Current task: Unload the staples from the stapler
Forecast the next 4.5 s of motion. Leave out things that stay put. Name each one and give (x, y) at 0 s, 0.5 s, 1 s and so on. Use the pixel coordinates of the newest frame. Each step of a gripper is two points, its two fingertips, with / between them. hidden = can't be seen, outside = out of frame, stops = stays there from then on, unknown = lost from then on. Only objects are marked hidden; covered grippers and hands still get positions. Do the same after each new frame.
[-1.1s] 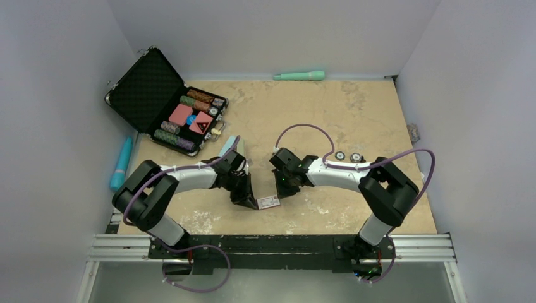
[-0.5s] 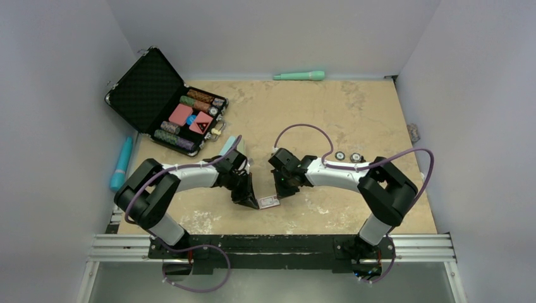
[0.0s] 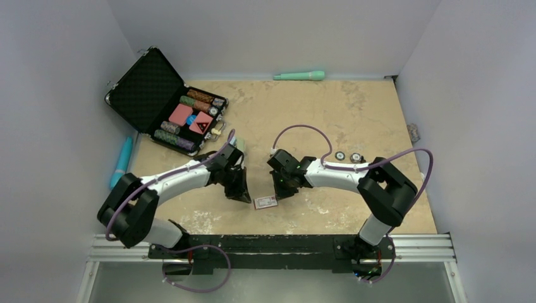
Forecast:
robot's left gripper: (250, 201)/(250, 201) (246, 204)/(246, 204) (253, 200)/(253, 200) (250, 200)/(250, 200) (243, 198)/(243, 198) (215, 172)/(240, 175) (184, 176)/(210, 181) (174, 182)/(200, 186) stops
robot's right gripper: (277, 198)/(277, 198) (276, 199)/(276, 199) (275, 198)/(275, 198) (274, 199)/(274, 199) (278, 199)/(279, 199) (260, 167)/(285, 163) (277, 119)/(304, 120) (306, 124)/(326, 127) (315, 161)/(328, 169) (309, 167)/(323, 176)

